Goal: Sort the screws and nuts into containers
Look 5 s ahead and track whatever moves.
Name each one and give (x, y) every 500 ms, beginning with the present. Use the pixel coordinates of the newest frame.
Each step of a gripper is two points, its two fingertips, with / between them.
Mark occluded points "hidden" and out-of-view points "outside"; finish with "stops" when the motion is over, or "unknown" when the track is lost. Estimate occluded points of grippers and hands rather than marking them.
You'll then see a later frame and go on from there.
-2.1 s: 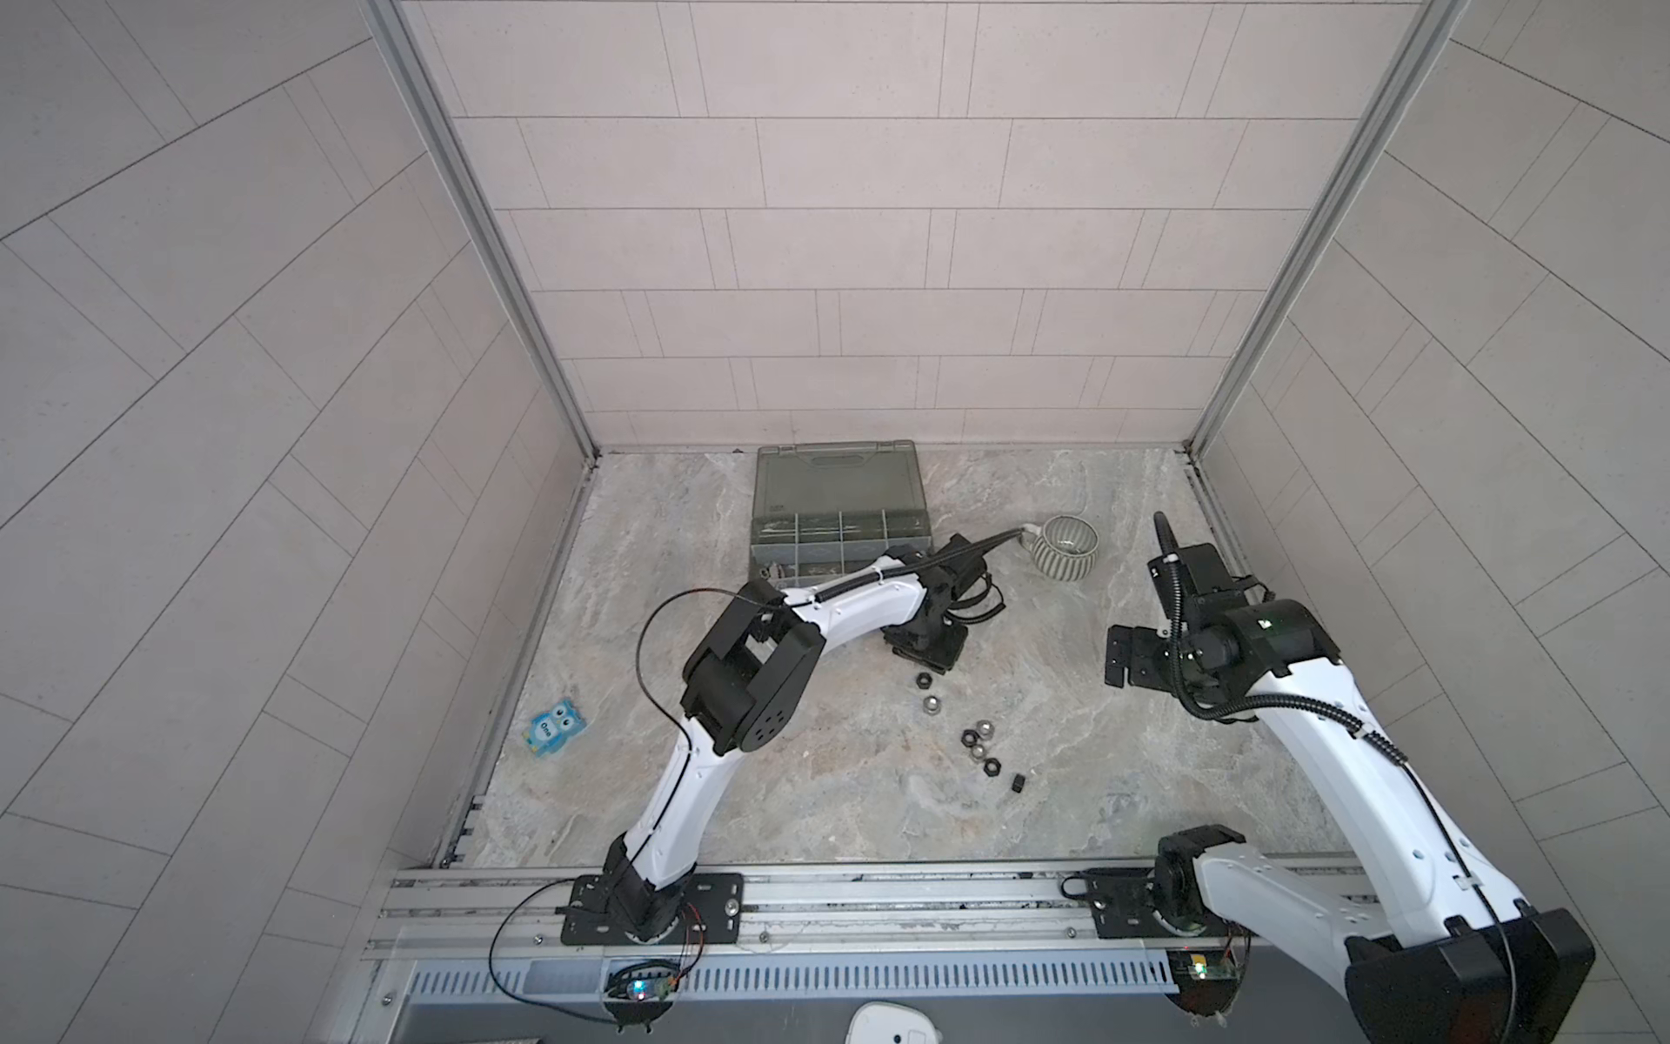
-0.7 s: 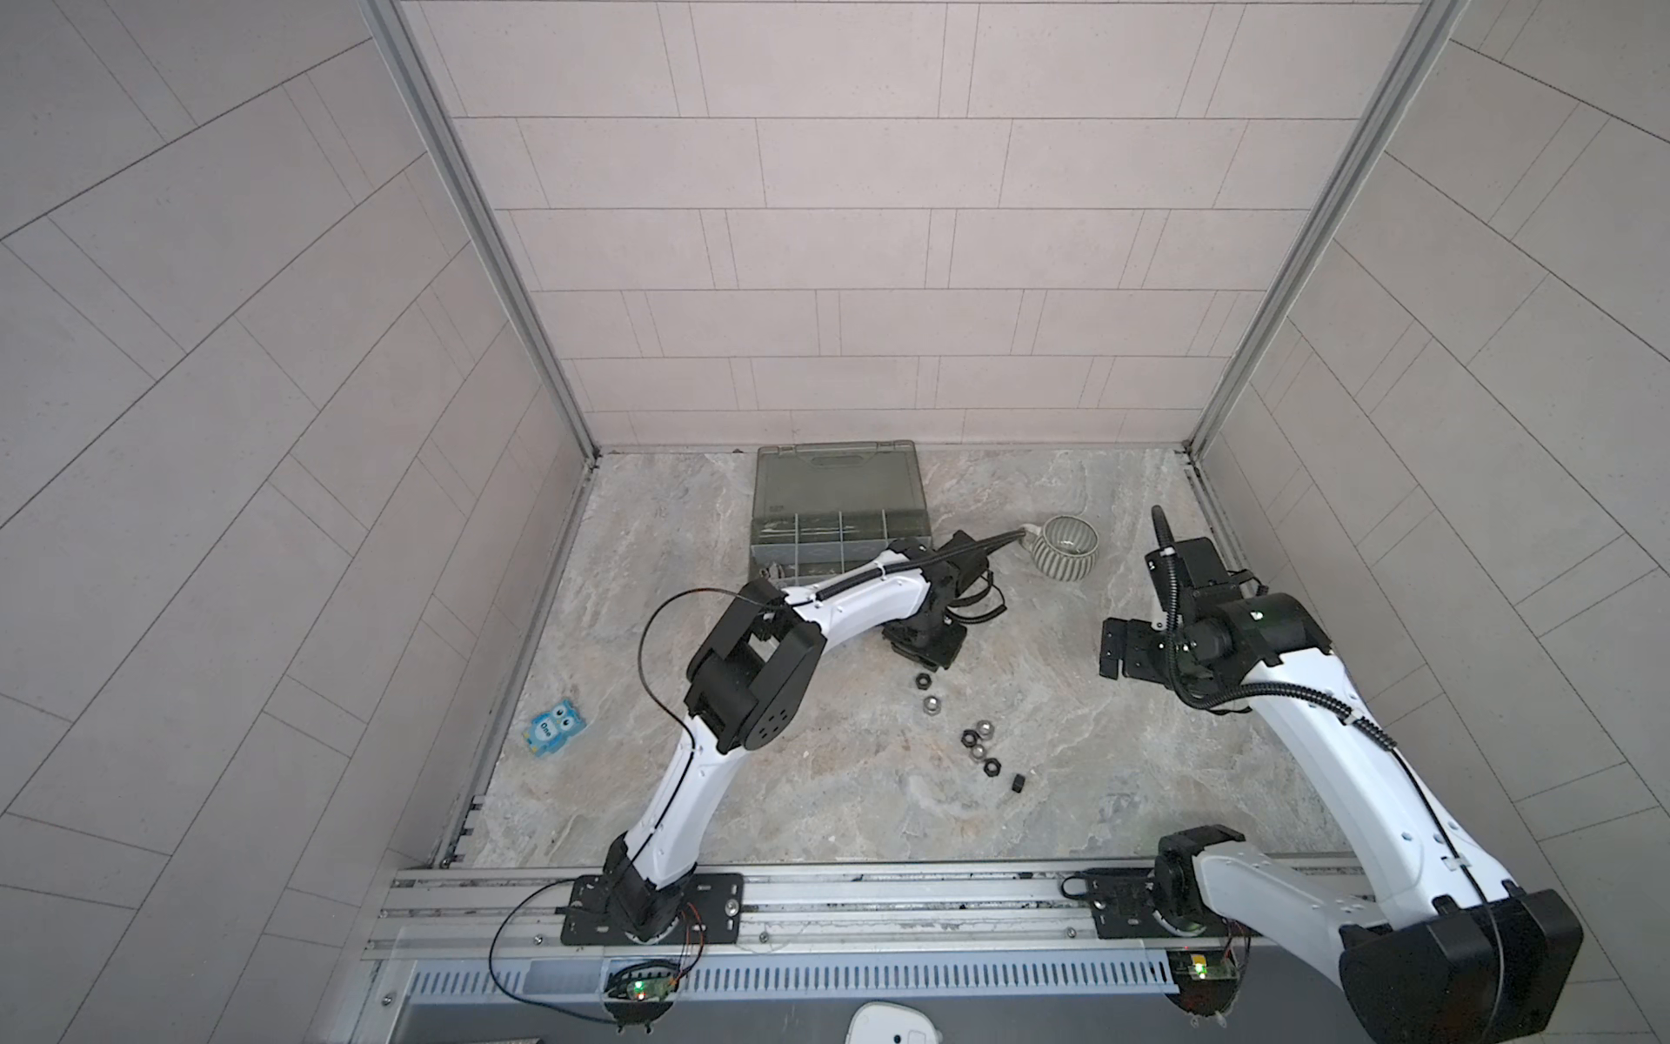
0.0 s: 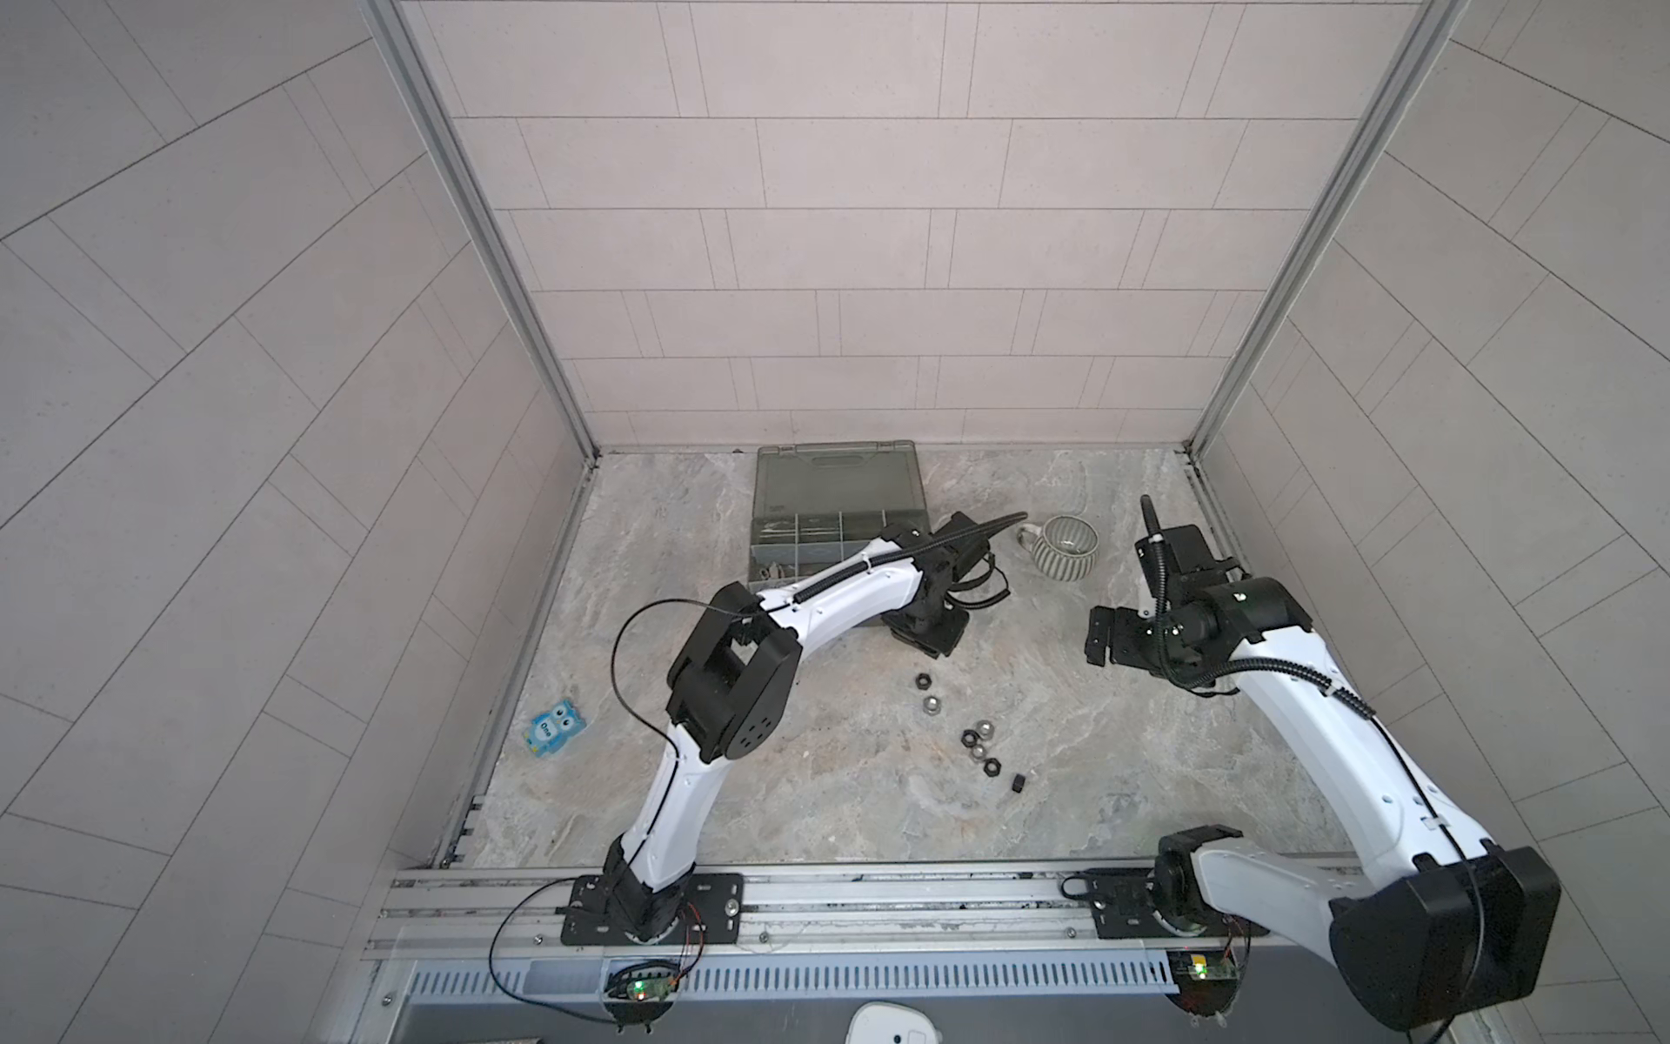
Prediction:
left gripper: (913, 642)/(926, 647) (900, 608)/(913, 613) (835, 566)/(848, 569) (811, 551)/(825, 553) (804, 551)/(817, 553) (800, 555)/(824, 557) (826, 580)/(849, 585) (876, 652)/(899, 660) (898, 689)/(918, 697) (911, 699)/(932, 710) (916, 699)/(937, 710)
right gripper: (1088, 663)/(1093, 619) (1044, 624)/(1054, 587) (960, 566)/(973, 532) (929, 556)/(942, 522) (932, 551)/(945, 517) (939, 558)/(949, 524) (972, 589)/(977, 552) (1028, 646)/(1033, 603) (1070, 676)/(1072, 629) stops

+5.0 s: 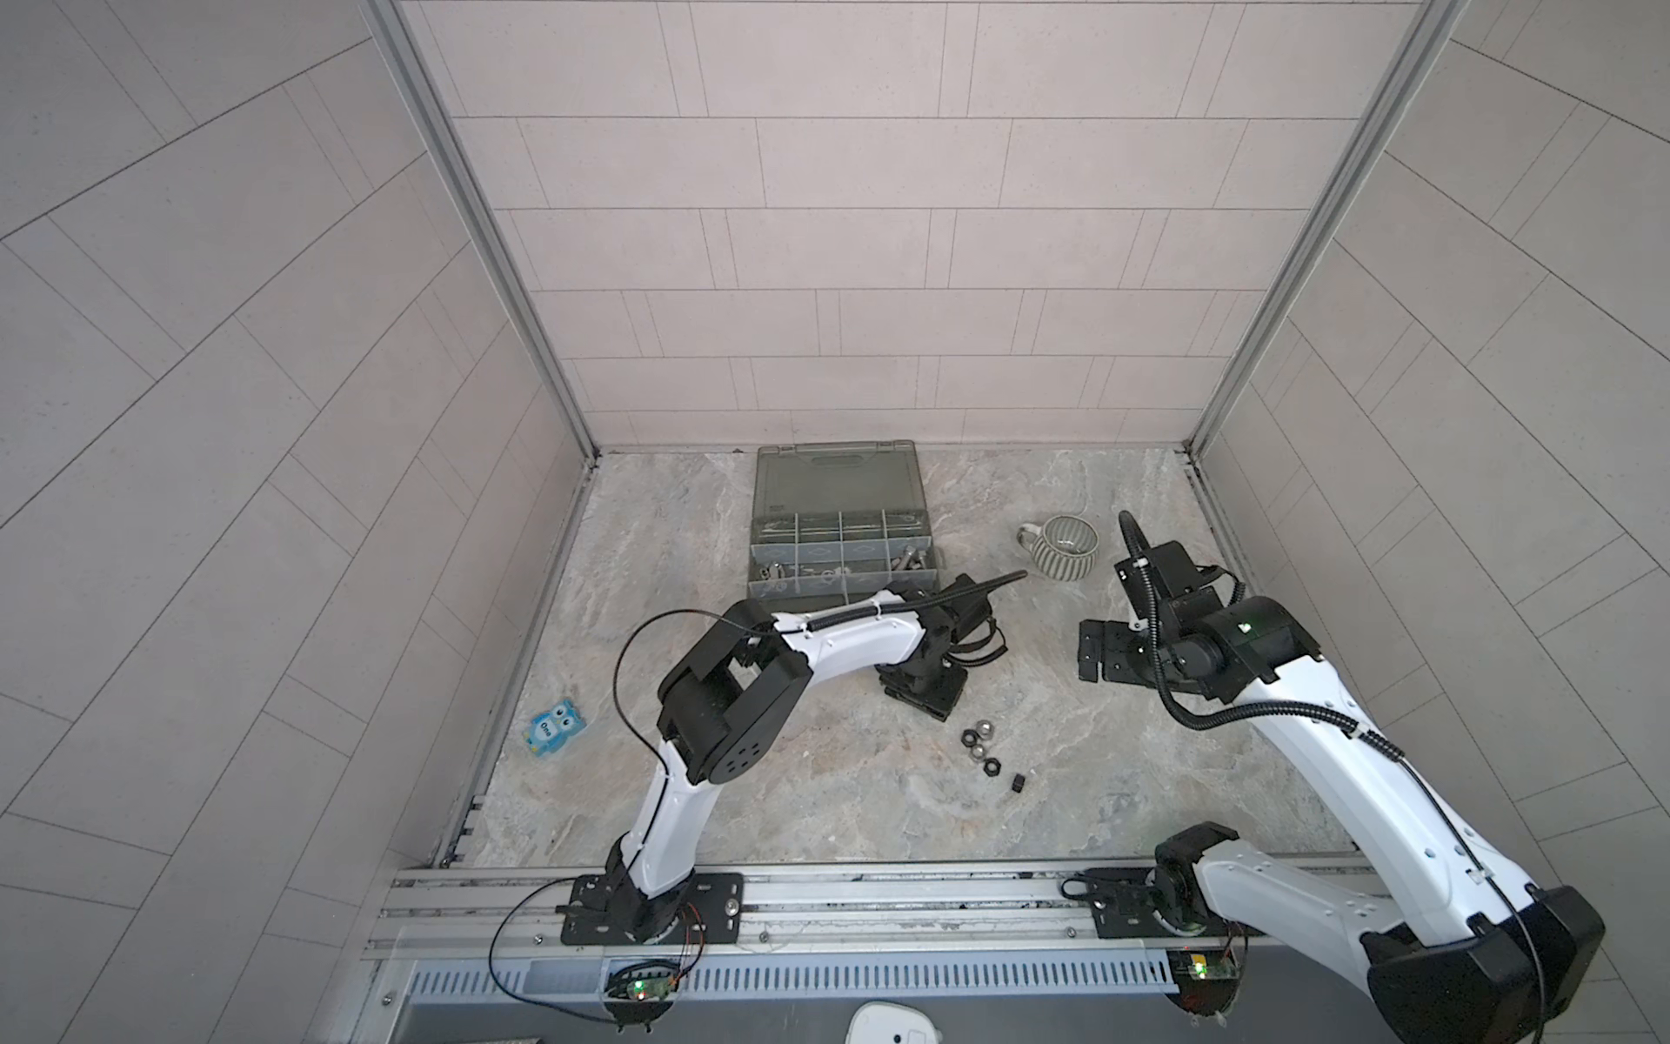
left gripper: (916, 699)/(937, 710) (921, 699)/(934, 705) (916, 690)/(929, 695) (868, 618)/(881, 623) (815, 557)/(828, 560) (808, 561)/(823, 564) (817, 575)/(840, 581) (882, 645)/(903, 655) (960, 710)/(978, 723) (968, 728)/(986, 741) (972, 728)/(986, 741)
right gripper: (1080, 679)/(1083, 632) (1083, 679)/(1083, 632) (1077, 669)/(1079, 622) (1066, 644)/(1068, 600) (1049, 612)/(1051, 568) (1038, 595)/(1040, 553) (1040, 604)/(1042, 561) (1072, 660)/(1075, 613) (1106, 710)/(1112, 660) (1138, 757)/(1140, 705) (1140, 762)/(1143, 710)

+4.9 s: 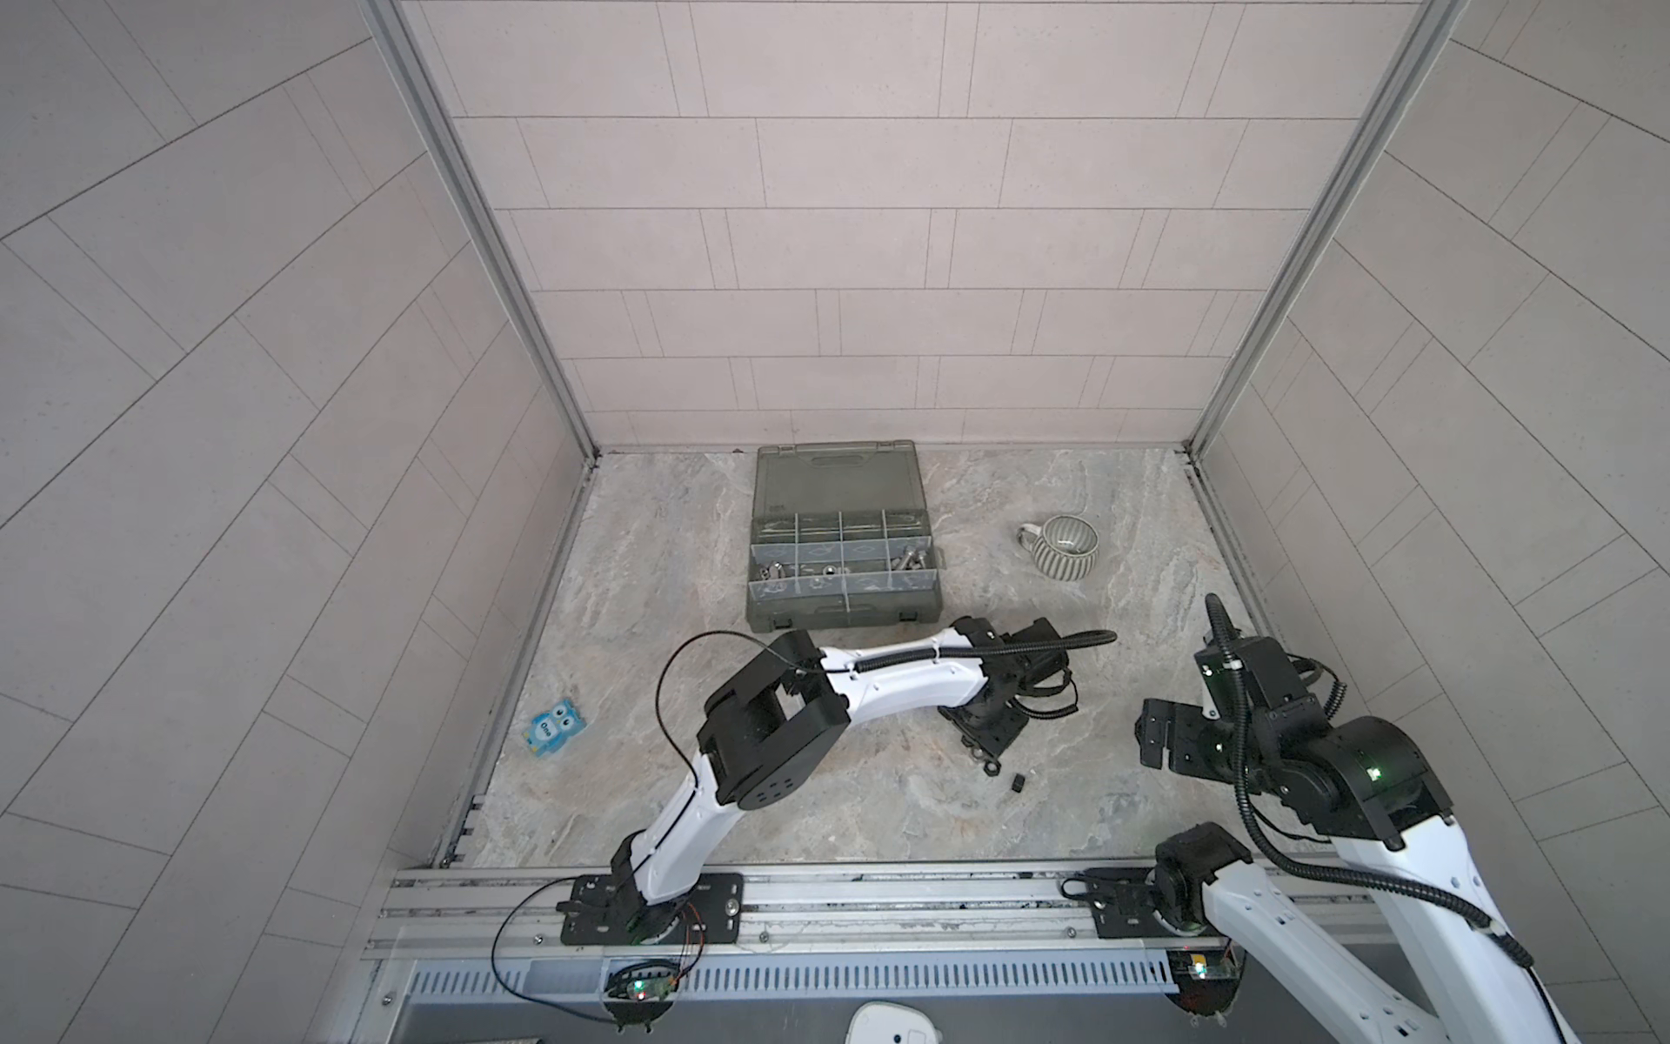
left gripper: (971, 728)/(986, 741) (976, 728)/(986, 739) (976, 723)/(986, 734) (951, 696)/(962, 704) (928, 641)/(941, 648) (841, 559)/(854, 564) (814, 552)/(827, 555) (798, 554)/(814, 557) (792, 562)/(813, 565) (818, 595)/(842, 598) (840, 663)/(865, 668)
right gripper: (1140, 762)/(1143, 710) (1140, 762)/(1143, 710) (1140, 762)/(1143, 707) (1133, 747)/(1136, 693) (1113, 710)/(1116, 660) (1078, 668)/(1080, 621) (1007, 626)/(1005, 585) (944, 594)/(938, 561) (923, 593)/(914, 564) (994, 650)/(985, 620) (1038, 752)/(1025, 734)

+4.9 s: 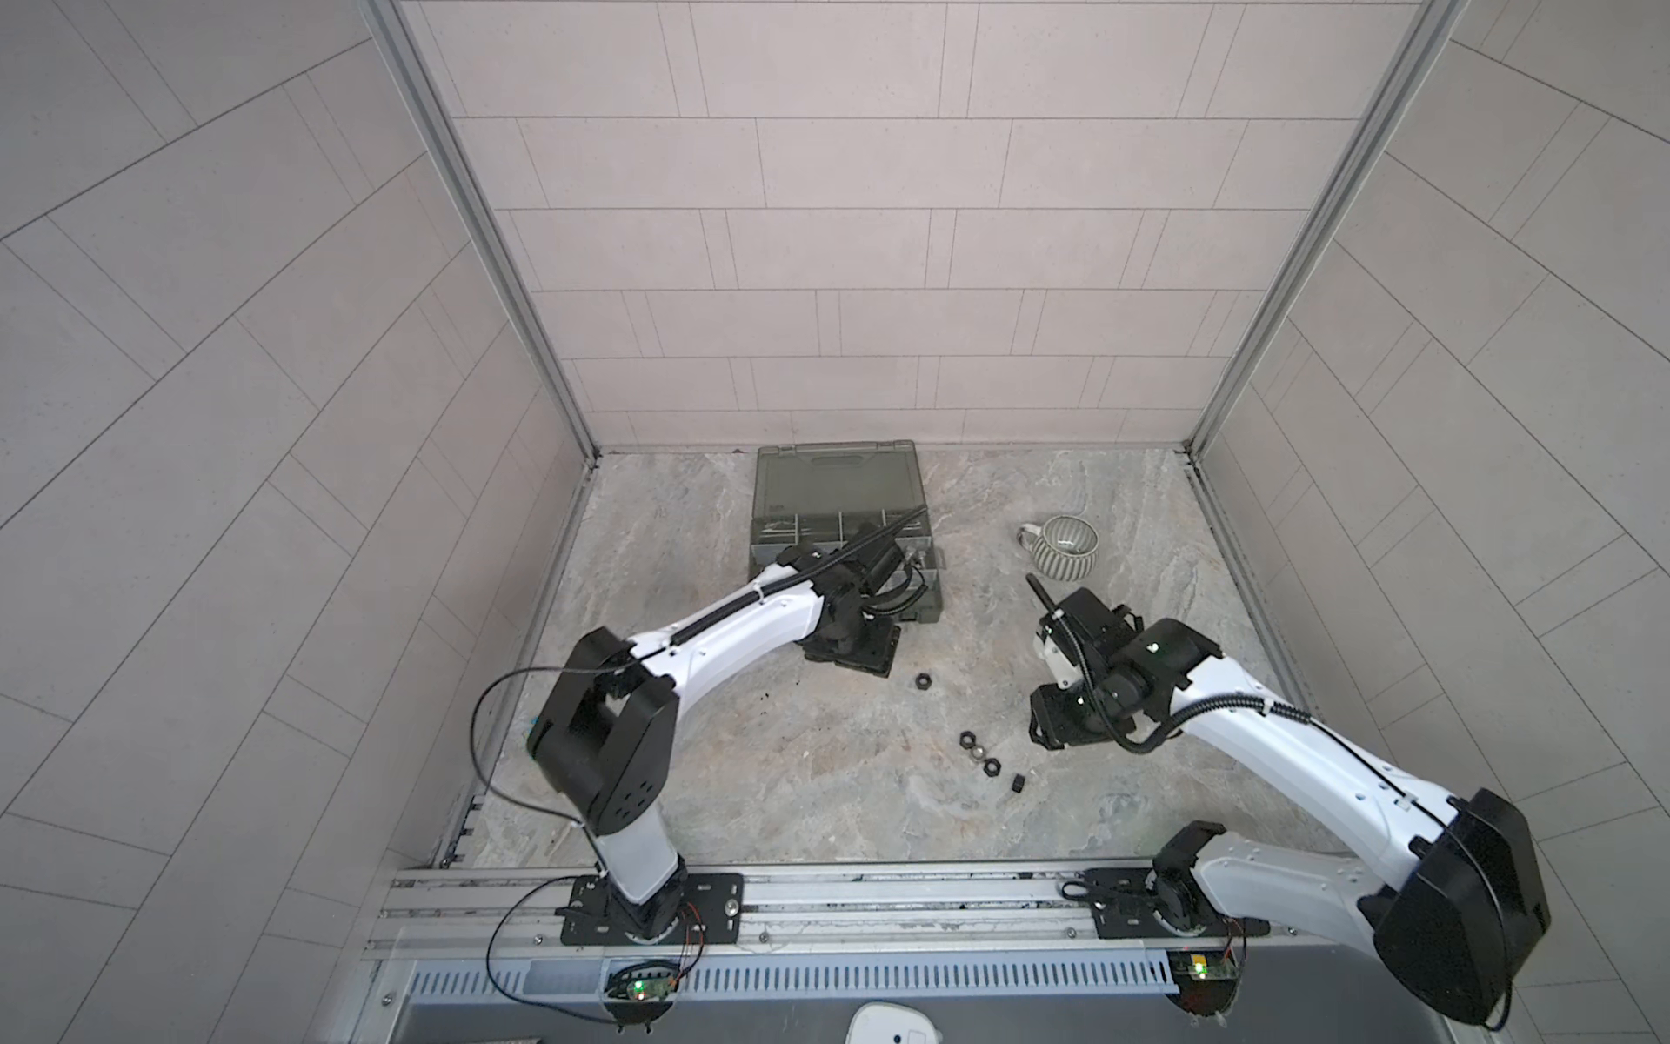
left gripper: (843, 660)/(869, 666) (823, 680)/(841, 681) (797, 679)/(805, 659) (778, 673)/(780, 639) (780, 671)/(780, 637) (783, 652)/(780, 618) (785, 633)/(780, 599) (769, 626)/(765, 592) (755, 623)/(751, 589) stops
right gripper: (1044, 749)/(1031, 731) (1002, 771)/(992, 753) (986, 767)/(973, 754) (984, 760)/(965, 757) (984, 757)/(971, 760) (964, 715)/(951, 717) (943, 674)/(930, 674) (890, 625)/(879, 625) (848, 585)/(838, 585) (833, 573)/(819, 572) (850, 582)/(833, 579)

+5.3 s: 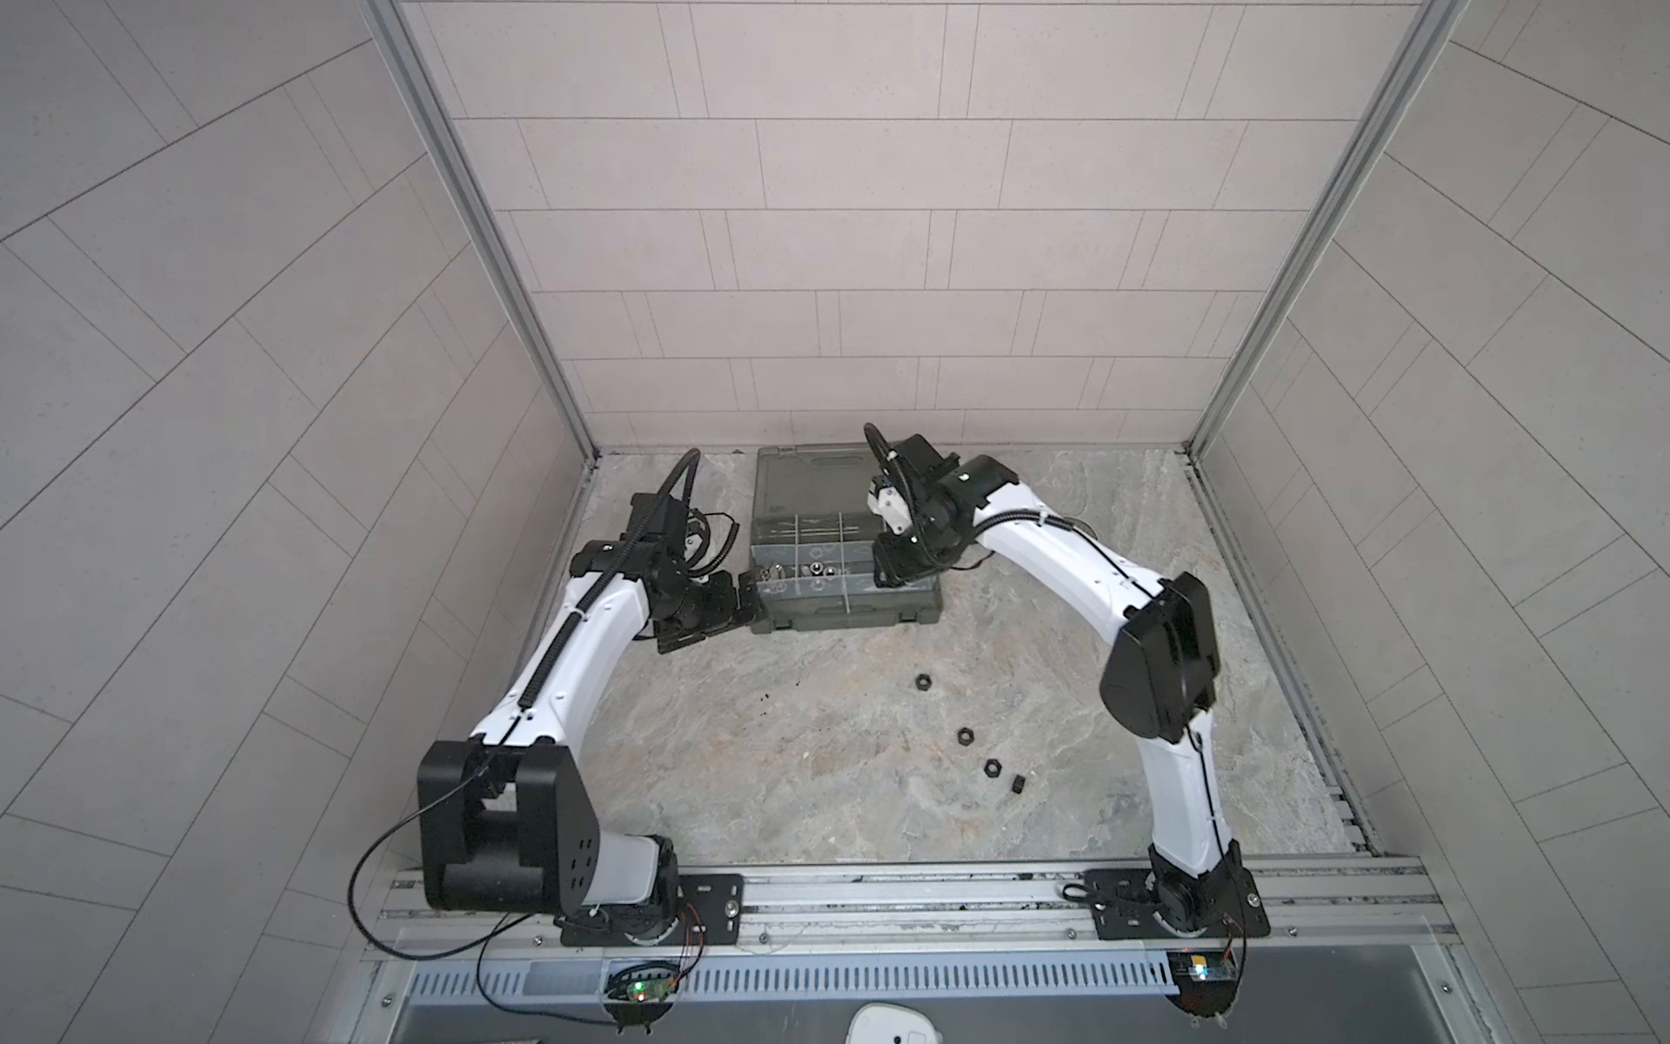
black nut 1: (924, 681) (924, 681) (924, 681) hidden hidden hidden hidden hidden (892, 598) stops
left gripper: (757, 619)/(749, 585) (788, 613)/(780, 579) (805, 614)/(797, 580) (803, 617)/(795, 584) (801, 621)/(793, 587) (799, 619)/(793, 585) (797, 617)/(793, 584) (796, 615)/(793, 582) (800, 614)/(797, 580) (820, 624)/(819, 590) (844, 656)/(847, 622)
right gripper: (892, 585)/(877, 582) (942, 667)/(924, 667) (932, 678)/(915, 678) (928, 683)/(913, 683) (924, 681)/(911, 681) (921, 648)/(909, 648) (918, 614)/(907, 614) (915, 588)/(903, 588) (927, 611)/(909, 609) (982, 695)/(964, 695) (975, 732)/(958, 732)

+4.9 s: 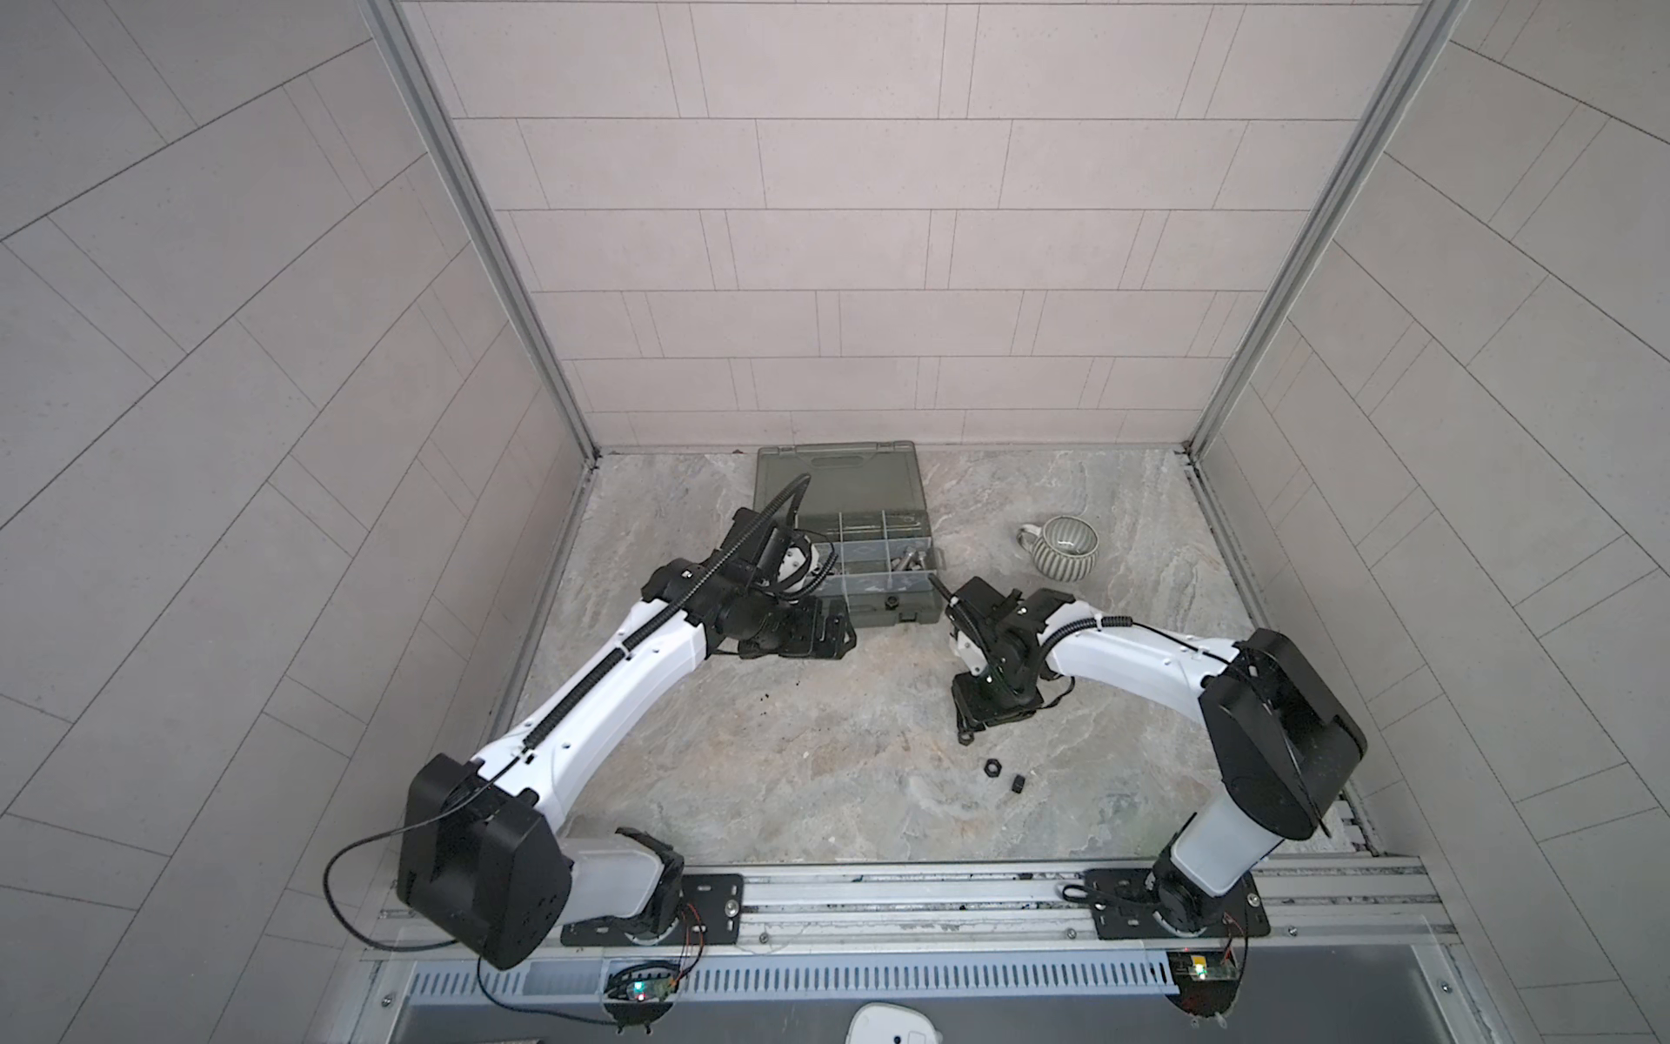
black nut 2: (965, 736) hidden hidden hidden hidden hidden hidden hidden (905, 595) stops
left gripper: (845, 655)/(848, 621) (838, 661)/(842, 627) (838, 655)/(842, 621) (839, 641)/(842, 607) (837, 625)/(840, 592) (835, 609)/(838, 577) (843, 646)/(848, 614) (853, 697)/(861, 664) (858, 728)/(868, 691) stops
right gripper: (976, 731)/(958, 731) (972, 736)/(958, 736) (962, 716)/(948, 716) (947, 678)/(934, 678) (933, 638)/(920, 638) (919, 598)/(906, 598) (945, 650)/(931, 650) (982, 725)/(965, 725) (1003, 775)/(985, 775) stops

